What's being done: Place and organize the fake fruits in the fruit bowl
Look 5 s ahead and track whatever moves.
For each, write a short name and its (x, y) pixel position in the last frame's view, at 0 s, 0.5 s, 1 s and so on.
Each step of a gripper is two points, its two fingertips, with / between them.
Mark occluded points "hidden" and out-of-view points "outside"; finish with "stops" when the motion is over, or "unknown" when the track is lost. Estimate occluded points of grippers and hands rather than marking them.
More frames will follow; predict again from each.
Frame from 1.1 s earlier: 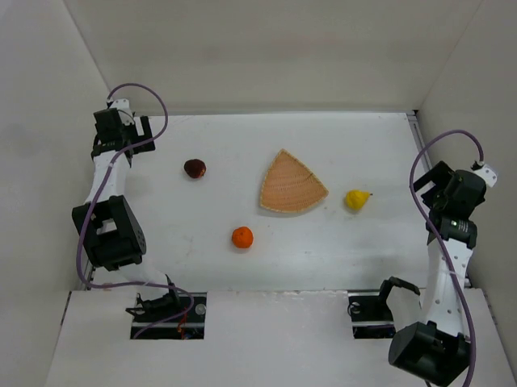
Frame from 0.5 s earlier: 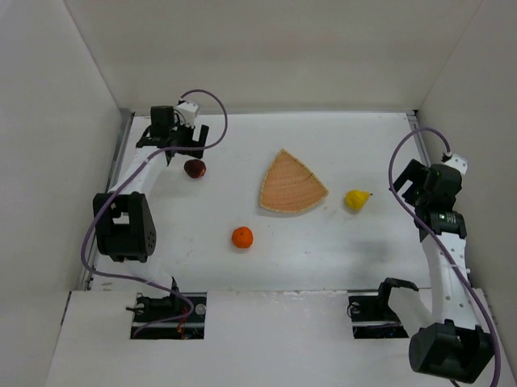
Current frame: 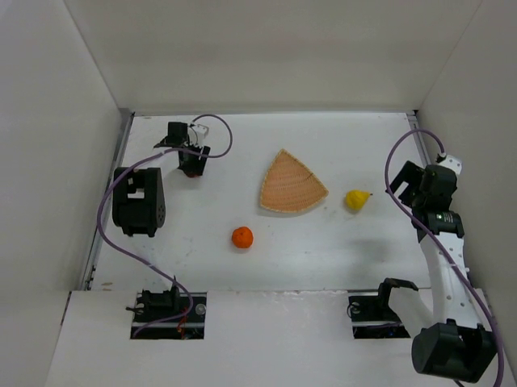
dark red fake fruit: (195, 168) (237, 175) (285, 184) stops
yellow fake pear: (357, 199) (357, 199) (357, 199) (357, 199) (358, 198) hidden (306, 192) stops
robot's left gripper: (187, 166)/(201, 171) (239, 148)/(254, 160) (280, 175)/(294, 193) (267, 160)/(285, 178) (238, 201)/(254, 221) (237, 204)/(254, 223) (239, 217)/(254, 237) (237, 225)/(249, 244) (237, 209)/(246, 223) (274, 153)/(284, 166) (280, 148)/(297, 169)
robot's right gripper: (394, 183)/(421, 198) (381, 189)/(406, 202) (368, 193)/(392, 207) (348, 196)/(369, 212) (347, 191)/(361, 200) (318, 176)/(334, 181) (297, 184)/(318, 187) (294, 178)/(319, 182) (305, 174)/(329, 179) (324, 175)/(348, 184) (339, 182)/(362, 193)

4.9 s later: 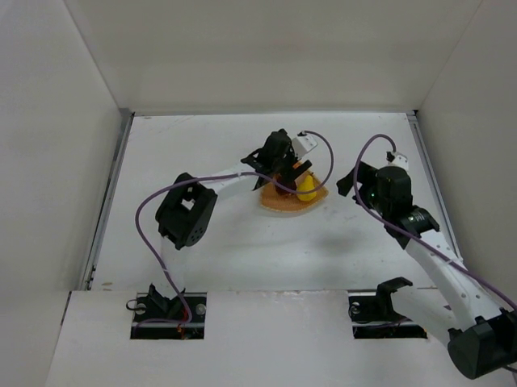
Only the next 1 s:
robot's left gripper: (280, 149)/(296, 170) (261, 129)/(284, 147) (181, 152)/(209, 156)
robot's right gripper: (339, 182)/(362, 192) (337, 184)/(361, 195) (348, 185)/(371, 198)

